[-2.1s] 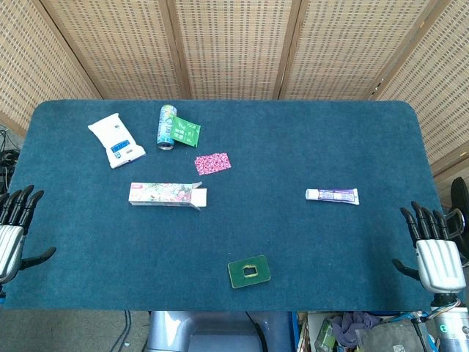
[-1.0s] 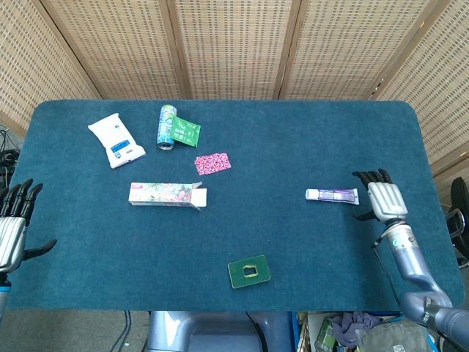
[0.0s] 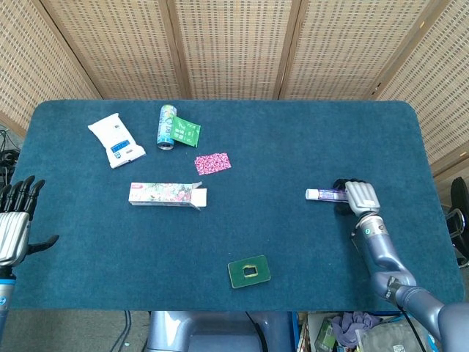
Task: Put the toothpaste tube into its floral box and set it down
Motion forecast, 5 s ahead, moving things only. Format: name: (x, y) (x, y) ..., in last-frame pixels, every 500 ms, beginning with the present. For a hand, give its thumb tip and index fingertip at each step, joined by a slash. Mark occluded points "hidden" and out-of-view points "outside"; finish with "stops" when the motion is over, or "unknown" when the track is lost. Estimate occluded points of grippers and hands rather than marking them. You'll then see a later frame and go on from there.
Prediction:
purple and white toothpaste tube: (332, 196) (331, 198) (327, 199) (333, 209) (344, 216) (345, 219) (341, 220) (332, 221) (326, 215) (320, 216) (319, 215)
floral toothpaste box: (166, 194) (166, 194) (166, 194) (166, 194) (166, 194) (167, 195) (179, 193) (209, 186) (243, 197) (256, 201) (261, 203)
left robot hand: (58, 236)/(44, 180) (59, 236)/(45, 180) (66, 232)/(56, 177) (102, 215)/(108, 165) (154, 212)/(169, 168) (169, 208)/(180, 179) (180, 205)/(192, 180) (206, 200)/(224, 175) (238, 210)/(258, 185) (253, 215)/(273, 190) (259, 217)/(278, 192)
right robot hand: (338, 210)/(334, 186) (334, 208)/(333, 189) (331, 210)/(328, 191) (338, 217)/(334, 199) (347, 224)/(343, 207) (347, 226)/(343, 209) (343, 227)/(339, 211) (335, 229)/(330, 212) (328, 223)/(324, 206) (323, 224)/(319, 207) (323, 222)/(319, 205)

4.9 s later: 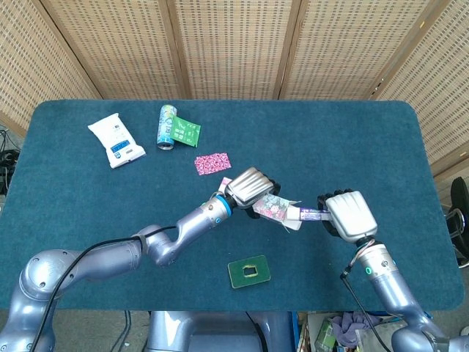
floral toothpaste box: (260, 202) (266, 204) (275, 206) (287, 209) (297, 206) (294, 201) (290, 198) (268, 187) (221, 185) (179, 197) (179, 208)
left robot hand: (258, 217)/(278, 191) (264, 218)/(283, 193) (272, 221)/(288, 193) (283, 222)/(293, 193) (290, 220)/(295, 190) (293, 216)/(293, 185) (291, 212)/(291, 182) (270, 201)/(271, 170) (224, 199)/(227, 169) (181, 209)/(187, 183) (179, 219)/(188, 196)
right robot hand: (323, 222)/(319, 205) (322, 223)/(317, 206) (322, 225)/(313, 204) (321, 226)/(313, 200) (321, 223)/(312, 196) (320, 216)/(307, 178) (346, 207)/(329, 156) (385, 202)/(373, 148) (396, 210)/(393, 157) (388, 220)/(389, 168) (388, 223)/(390, 173)

